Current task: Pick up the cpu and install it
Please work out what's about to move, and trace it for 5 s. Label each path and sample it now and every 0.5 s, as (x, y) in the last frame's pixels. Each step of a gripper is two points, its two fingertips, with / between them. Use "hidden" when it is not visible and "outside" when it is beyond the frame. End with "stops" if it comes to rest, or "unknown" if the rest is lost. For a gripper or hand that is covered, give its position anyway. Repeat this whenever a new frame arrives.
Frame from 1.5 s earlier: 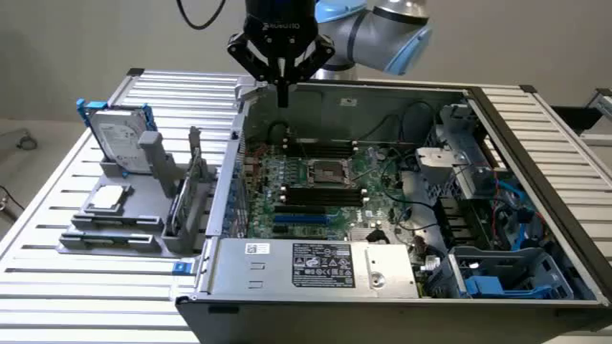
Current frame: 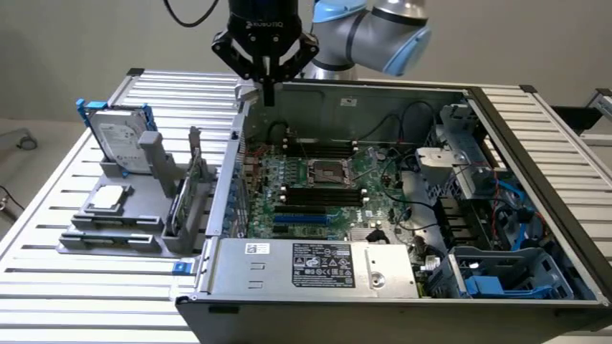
gripper: (271, 105)/(270, 105) (253, 104)/(253, 104) (236, 103)/(236, 103) (219, 102)/(219, 102) (203, 102)/(203, 102) (188, 103)/(187, 103) (172, 105)/(172, 105) (156, 106)/(156, 106) (141, 109)/(141, 109) (126, 111)/(126, 111) (111, 114)/(111, 114)

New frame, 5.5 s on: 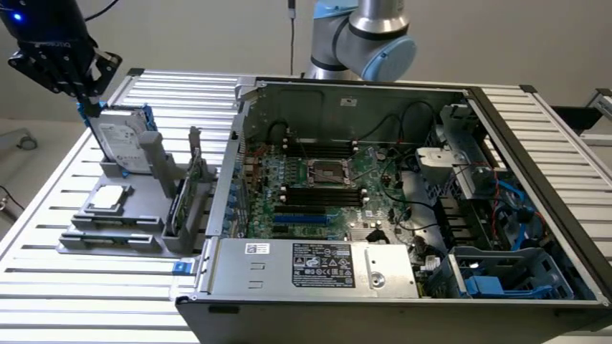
gripper: (97, 117)/(97, 117) (86, 121)/(86, 121) (86, 127)/(86, 127) (86, 132)/(86, 132) (86, 134)/(86, 134) (86, 134)/(86, 134) (86, 134)/(86, 134) (91, 134)/(81, 134) (98, 136)/(75, 135) (105, 139)/(71, 138) (107, 144)/(74, 142)

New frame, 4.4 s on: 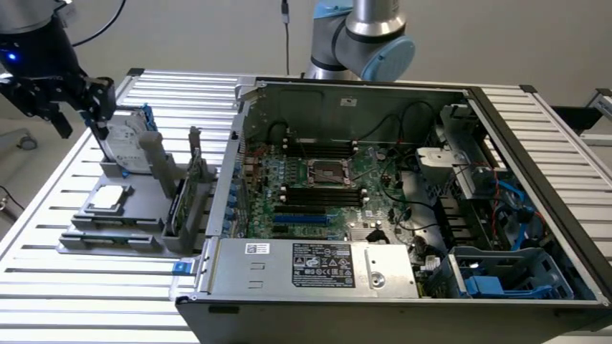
gripper: (104, 138)/(71, 137) (106, 143)/(74, 141) (107, 150)/(75, 148) (107, 159)/(75, 156) (107, 166)/(75, 164) (108, 172)/(77, 170) (110, 176)/(79, 174) (112, 179)/(81, 177) (113, 181)/(82, 180) (114, 183)/(84, 182) (117, 186)/(87, 185)

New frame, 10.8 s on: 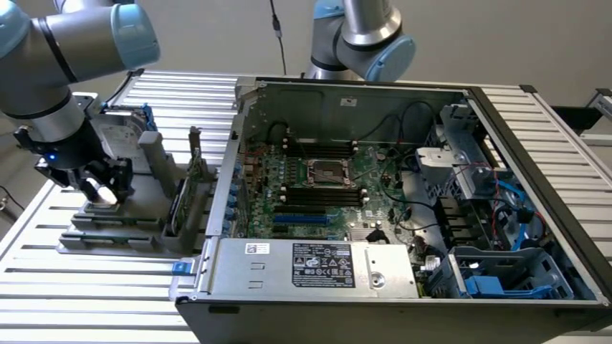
silver square cpu: (107, 196) (104, 191) (101, 184) (98, 175) (95, 166) (94, 156) (96, 146) (102, 134) (109, 122) (122, 118) (137, 117)
gripper: (123, 200)/(97, 199) (121, 198)/(95, 197) (116, 190)/(90, 189) (113, 182)/(86, 181) (112, 173)/(84, 172) (112, 163)/(83, 162) (114, 152)/(84, 151) (120, 141)/(90, 139) (129, 129)/(98, 128) (142, 123)/(109, 121) (157, 123)/(125, 121)

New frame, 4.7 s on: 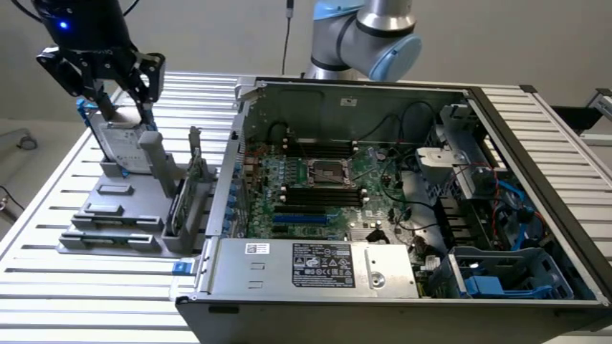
silver square cpu: (127, 117) (143, 117) (159, 116) (175, 115) (191, 115) (208, 114) (224, 112) (240, 110) (256, 109) (271, 111) (287, 113)
gripper: (148, 122)/(115, 121) (163, 123)/(131, 121) (179, 123)/(147, 121) (195, 123)/(163, 121) (211, 121)/(179, 119) (226, 119)/(195, 118) (242, 117)/(210, 116) (258, 116)/(226, 114) (273, 115)/(242, 114) (289, 117)/(259, 115) (304, 119)/(275, 117)

